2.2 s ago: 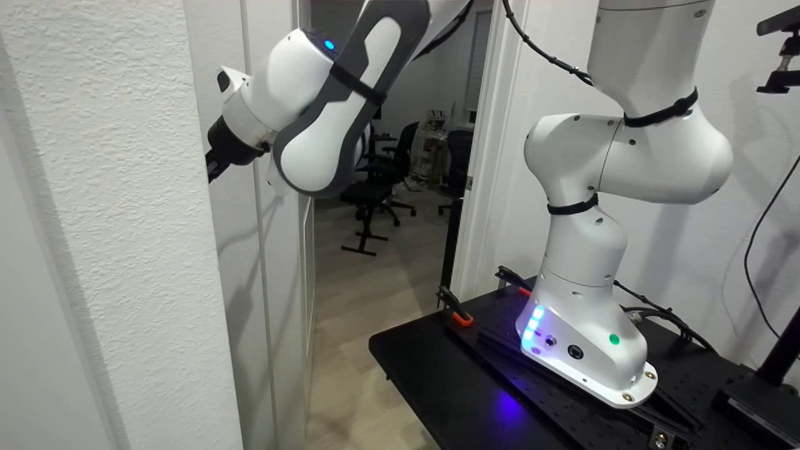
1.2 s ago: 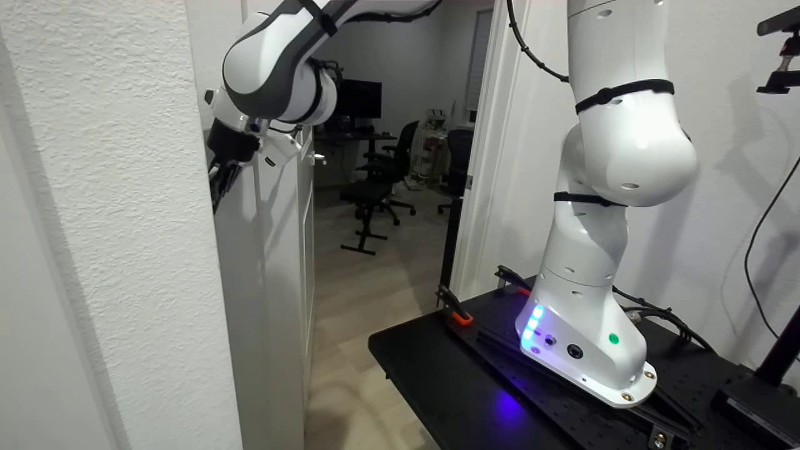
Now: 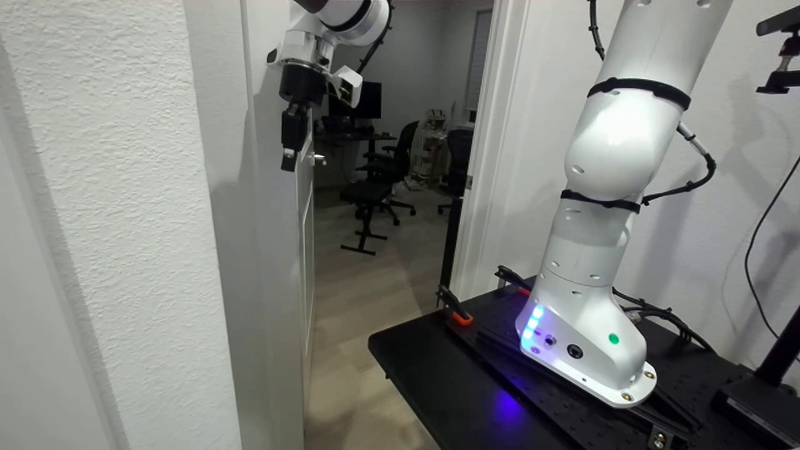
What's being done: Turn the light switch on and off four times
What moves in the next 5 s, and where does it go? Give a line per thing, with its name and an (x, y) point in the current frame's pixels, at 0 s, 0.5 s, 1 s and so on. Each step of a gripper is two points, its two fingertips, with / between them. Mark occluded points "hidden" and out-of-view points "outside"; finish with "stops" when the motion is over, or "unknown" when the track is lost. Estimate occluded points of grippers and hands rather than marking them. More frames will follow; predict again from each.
gripper: (286, 170)/(286, 170) (269, 140)/(269, 140) (237, 131)/(237, 131) (208, 141)/(208, 141) (190, 142)/(189, 142) (186, 137)/(186, 138) (205, 145)/(205, 145) (187, 132)/(186, 132) stops

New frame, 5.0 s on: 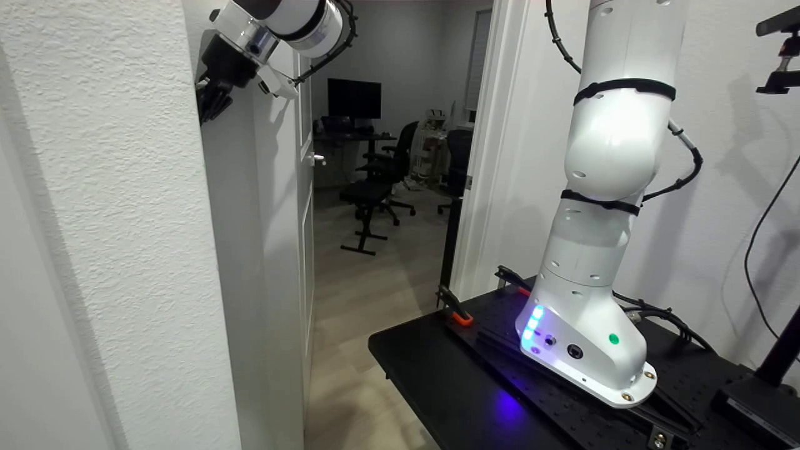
gripper: (185, 135)/(185, 135) (183, 136)/(183, 136) (181, 137)/(181, 137) (181, 137)/(181, 137) (181, 137)/(181, 137) (190, 173)/(190, 173) (227, 293)/(227, 293) (318, 254)/(318, 254) (340, 225)/(340, 225) (328, 210)/(328, 210) (325, 190)/(325, 190)

